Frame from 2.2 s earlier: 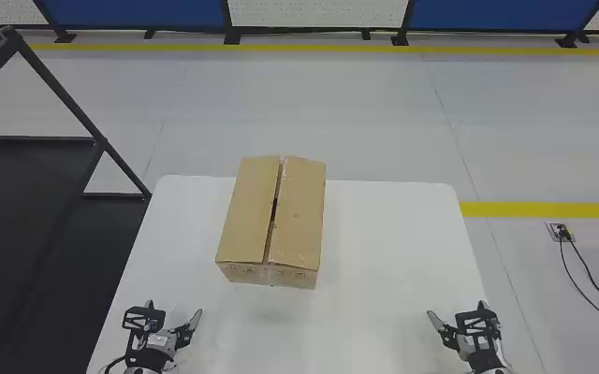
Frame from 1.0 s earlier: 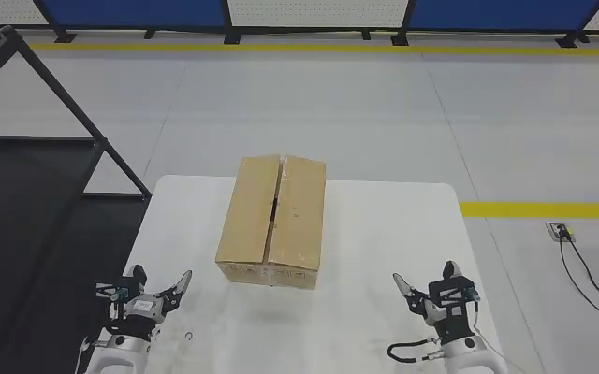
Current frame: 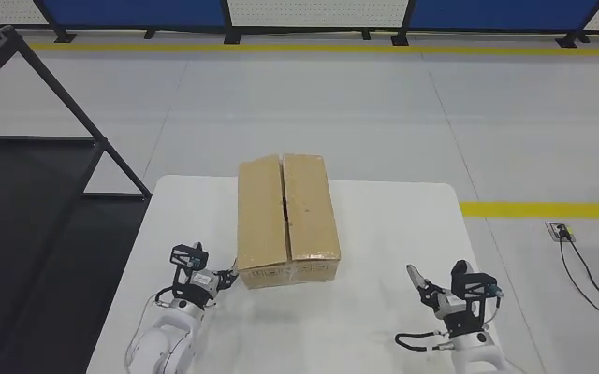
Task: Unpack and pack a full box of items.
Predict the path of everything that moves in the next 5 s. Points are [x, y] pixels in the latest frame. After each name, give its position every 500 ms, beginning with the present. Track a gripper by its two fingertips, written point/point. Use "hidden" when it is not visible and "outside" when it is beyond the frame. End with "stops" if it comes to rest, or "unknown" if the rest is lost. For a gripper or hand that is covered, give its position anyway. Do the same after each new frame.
cardboard box: [286, 223] [293, 222] [300, 221] [301, 221] [301, 221] [301, 221] [301, 221] [301, 221] [303, 221] [311, 229] [318, 241]
robot's left gripper: [195, 245]/[246, 260] [231, 243]/[280, 268] [188, 249]/[242, 263] [133, 266]/[190, 264] [137, 268]/[194, 269] [132, 270]/[190, 268] [127, 272]/[185, 269] [122, 273]/[180, 268] [123, 271]/[181, 267] [129, 267]/[186, 265] [134, 267]/[189, 265]
robot's right gripper: [403, 269]/[460, 263] [406, 268]/[463, 263] [411, 265]/[468, 264] [348, 288]/[391, 270] [336, 294]/[375, 273] [320, 270]/[338, 267] [305, 256]/[319, 256] [304, 249]/[310, 250] [312, 247]/[312, 247] [328, 254]/[328, 254] [338, 272]/[338, 272]

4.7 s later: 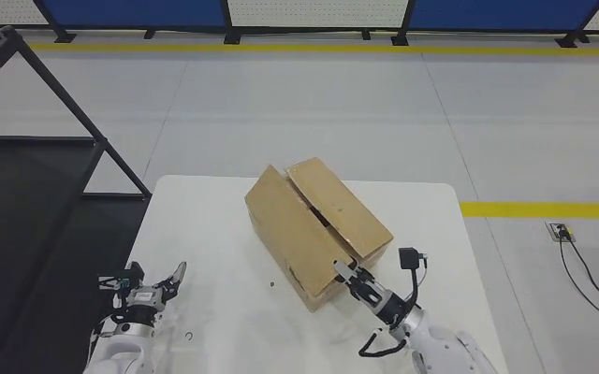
cardboard box: [315, 233] [320, 246] [321, 259] [321, 262] [321, 264] [321, 264] [317, 262] [308, 254] [309, 255] [315, 258] [326, 262]
robot's left gripper: [131, 266]/[187, 264] [134, 267]/[189, 265] [142, 258]/[198, 265] [153, 244]/[208, 257] [158, 242]/[211, 257] [156, 239]/[209, 253] [159, 237]/[211, 250] [168, 234]/[219, 250] [187, 231]/[236, 252] [199, 240]/[247, 267] [216, 250]/[262, 281]
robot's right gripper: [333, 261]/[333, 261] [338, 280]/[338, 280] [346, 299]/[346, 299] [349, 309]/[349, 309] [371, 323]/[363, 294] [410, 303]/[400, 278] [388, 286]/[387, 279] [379, 255]/[379, 254] [405, 260]/[400, 253] [399, 320]/[395, 287] outside/[417, 310]

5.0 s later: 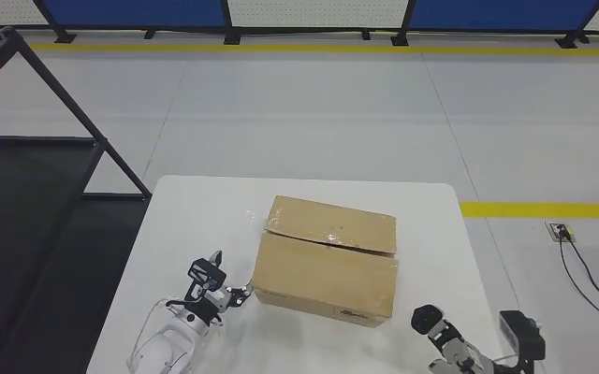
robot's left gripper: [216, 250]/[262, 281] [176, 249]/[228, 267] [176, 249]/[228, 267] [173, 238]/[226, 255] [216, 213]/[255, 245] [231, 204]/[269, 232] [225, 202]/[266, 226] [211, 208]/[257, 229] [196, 209]/[246, 223] [169, 218]/[224, 223] [140, 235]/[198, 231]
robot's right gripper: outside/[417, 310] [444, 350]/[423, 288] [444, 350]/[423, 288] [443, 341]/[423, 282] [485, 341]/[459, 288] [506, 349]/[479, 295] [508, 347]/[481, 293] [503, 338]/[476, 286] [502, 331]/[475, 280] [496, 326]/[468, 274] [476, 315]/[449, 263]

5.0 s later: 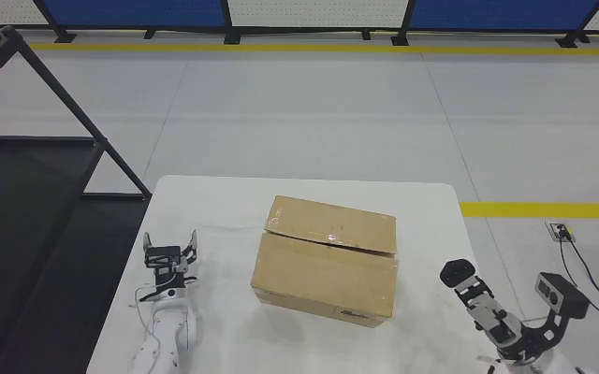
robot's left gripper: [140, 235]/[198, 231] [136, 241]/[195, 237] [133, 229]/[198, 225] [129, 229]/[196, 223] [132, 228]/[199, 224] [131, 216]/[201, 211] [132, 214]/[199, 210] [140, 219]/[205, 217] [142, 221]/[205, 218] stops
robot's right gripper: [476, 315]/[449, 263] [465, 307]/[438, 257] [466, 308]/[438, 259] [450, 305]/[427, 264] [446, 301]/[426, 265] [431, 300]/[413, 265] [433, 302]/[414, 267] [435, 294]/[417, 263] [411, 285]/[400, 263] [420, 313]/[394, 274] outside/[376, 323]

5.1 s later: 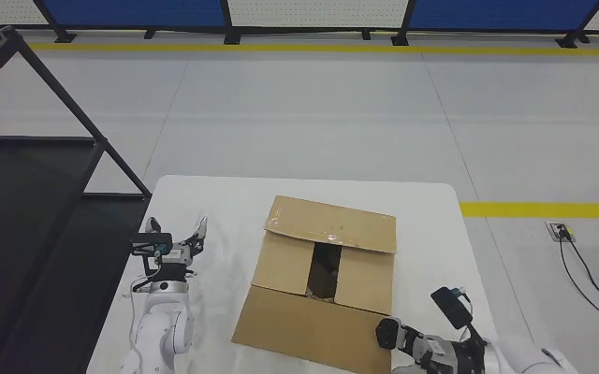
robot's left gripper: [147, 220]/[209, 219] [140, 218]/[202, 216] [133, 219]/[195, 216] [123, 224]/[186, 217] [122, 224]/[185, 217] [111, 226]/[175, 215] [120, 225]/[183, 218] stops
robot's right gripper: outside/[378, 328] [400, 343]/[388, 308] [400, 278]/[399, 272] [387, 260]/[390, 255] [408, 259]/[395, 250] [396, 247]/[387, 251] [384, 226]/[372, 240] [390, 202]/[372, 218] [382, 180]/[364, 202] [365, 151]/[366, 183] [357, 152]/[364, 186]

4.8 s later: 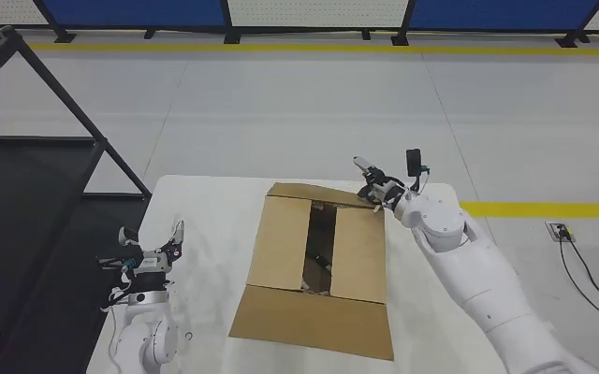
robot's left gripper: [122, 228]/[185, 222] [122, 228]/[185, 222] [117, 230]/[180, 222] [117, 230]/[181, 222] [117, 230]/[181, 222] [117, 230]/[181, 222] [104, 239]/[168, 227] [96, 246]/[160, 232] stops
robot's right gripper: [355, 156]/[364, 190] [344, 161]/[347, 189] [302, 212]/[320, 236] [287, 206]/[301, 230] [274, 190]/[281, 217] [252, 193]/[264, 217] [208, 192]/[235, 212] [190, 200]/[222, 219] [184, 230]/[229, 237] [186, 228]/[232, 233] [189, 197]/[231, 200]

